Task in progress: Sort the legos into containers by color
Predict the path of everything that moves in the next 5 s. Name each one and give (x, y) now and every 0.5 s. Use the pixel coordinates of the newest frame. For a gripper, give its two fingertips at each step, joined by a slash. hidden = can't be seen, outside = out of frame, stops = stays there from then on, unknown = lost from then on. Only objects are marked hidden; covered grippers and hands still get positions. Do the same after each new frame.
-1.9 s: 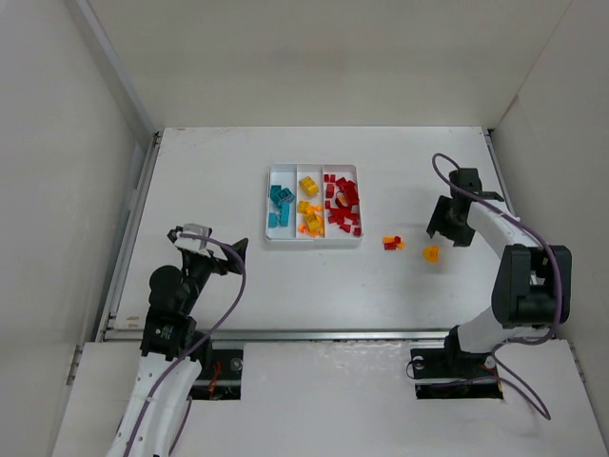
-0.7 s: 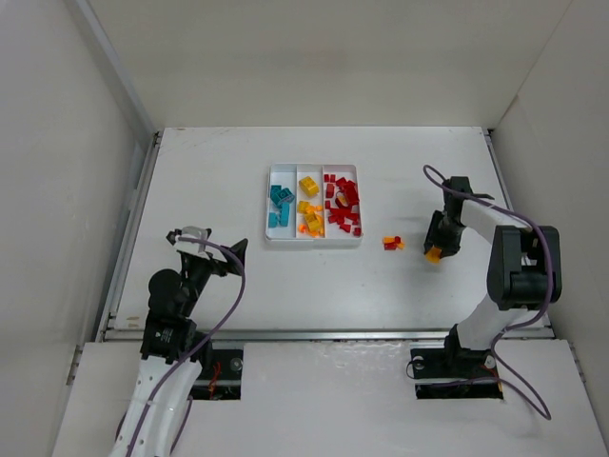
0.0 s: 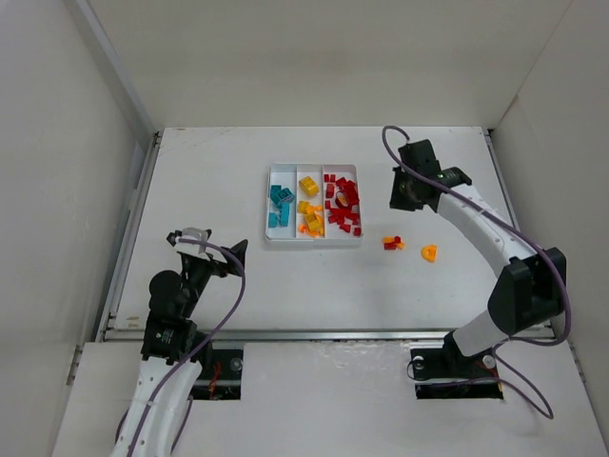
orange rounded lego: (429, 253) (428, 253) (427, 253) (426, 253) (420, 237) (328, 209) (305, 207) stops
robot's right gripper: (394, 206)/(396, 206) (430, 240)/(438, 243) (428, 250)/(437, 252) (428, 253)/(435, 255) (425, 246)/(428, 247) (311, 191)/(314, 190) (297, 204)/(310, 201) (338, 197)/(356, 198) (385, 233)/(402, 237) (394, 234)/(404, 237) (397, 233)/(404, 236)

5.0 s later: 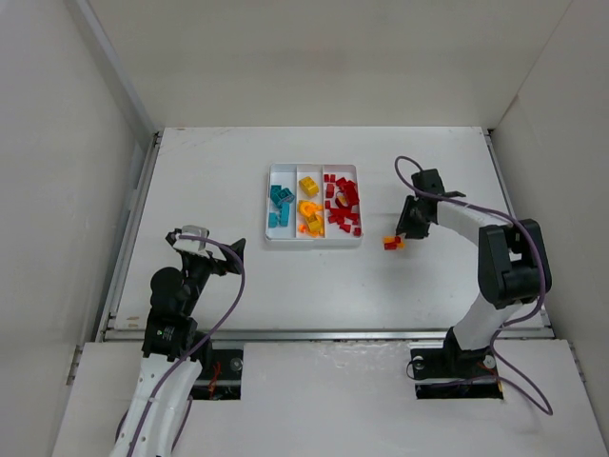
small red lego: (397, 240) (398, 240) (397, 233) (390, 226) (354, 226) (335, 218) (325, 249) (327, 281) (330, 286) (330, 286) hidden
thin curved orange lego: (400, 245) (400, 245) (399, 236) (391, 229) (356, 229) (336, 221) (327, 251) (330, 283) stops
robot's left gripper: (208, 230)/(243, 238) (208, 230)/(243, 238) (208, 230)/(243, 238) (208, 230)/(243, 238) (208, 230)/(243, 238) (227, 231)/(258, 247) (235, 209)/(262, 235) (218, 223)/(251, 240) (206, 222)/(242, 235) stops
robot's right gripper: (397, 233)/(404, 236) (393, 234)/(401, 238) (394, 237)/(398, 238) (382, 215)/(386, 216) (343, 224)/(347, 224) (340, 207)/(343, 207) (309, 261)/(312, 260) (320, 282)/(332, 278) (323, 284)/(334, 279) (323, 284)/(332, 281) (327, 289)/(333, 286)

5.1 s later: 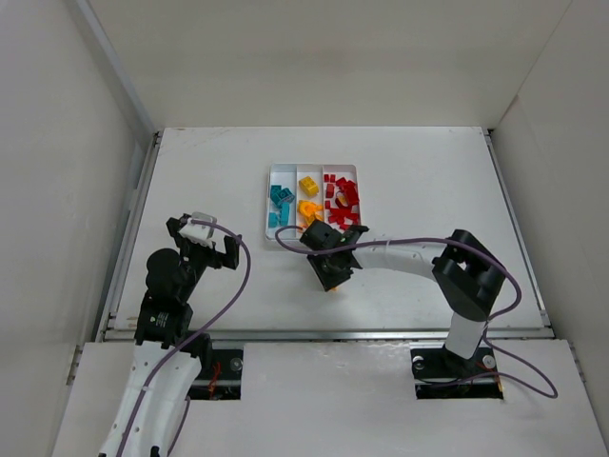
robot's left gripper: (204, 222)/(240, 234) (204, 223)/(240, 235) (203, 224)/(239, 236) (202, 224)/(239, 236) (202, 225)/(238, 237) (201, 225)/(238, 237) (207, 223)/(242, 238) (233, 212)/(255, 244) (308, 231)/(303, 267) (342, 274)/(319, 299) (337, 284)/(327, 294)
robot's right gripper: (326, 289)/(332, 286) (322, 288)/(331, 282) (318, 281)/(327, 276) (321, 278)/(328, 274) (318, 275)/(324, 271) (314, 269)/(317, 267) (348, 205)/(352, 205) (337, 213)/(354, 213) (351, 206)/(370, 205) (367, 213)/(387, 213) (373, 220)/(393, 220)

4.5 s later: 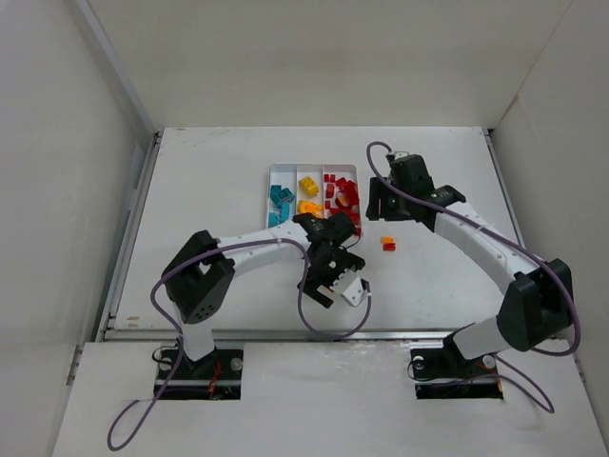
robot's left gripper: (342, 274)/(319, 299) (337, 284)/(327, 294) (332, 283)/(328, 287) (335, 276)/(333, 280) (318, 201)/(322, 204) (308, 194)/(325, 208) (310, 182)/(328, 198) (260, 192)/(281, 205) (238, 215)/(262, 227) (228, 218)/(253, 229) (225, 215)/(250, 226)
robot's right gripper: (367, 213)/(387, 213) (373, 220)/(393, 220) (376, 220)/(396, 219) (384, 216)/(405, 216) (388, 218)/(408, 220) (382, 233)/(402, 235) (379, 242)/(398, 244) (379, 240)/(396, 242) (381, 237)/(390, 238) (341, 204)/(351, 202) (315, 221)/(324, 218)

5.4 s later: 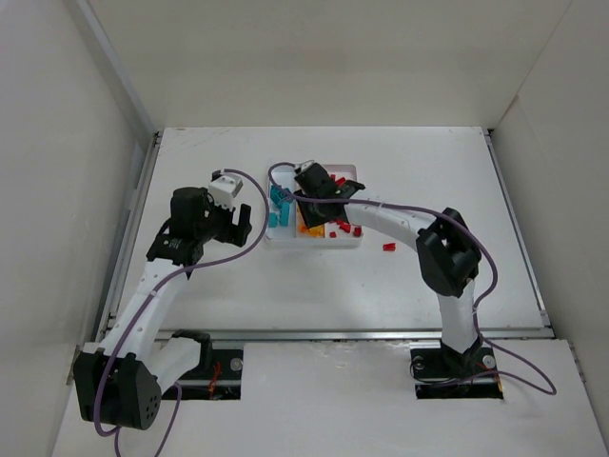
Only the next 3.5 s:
red rectangular lego: (389, 247) (389, 247) (389, 247) (390, 247) (367, 234) (339, 219) (332, 229) (332, 229)
robot's right gripper: (308, 221)/(317, 218) (309, 219)/(331, 211) (385, 248)/(410, 249) (385, 248)/(396, 249) (376, 238)/(386, 237) (333, 217)/(357, 212) (377, 171)/(409, 173) (464, 181)/(492, 198)

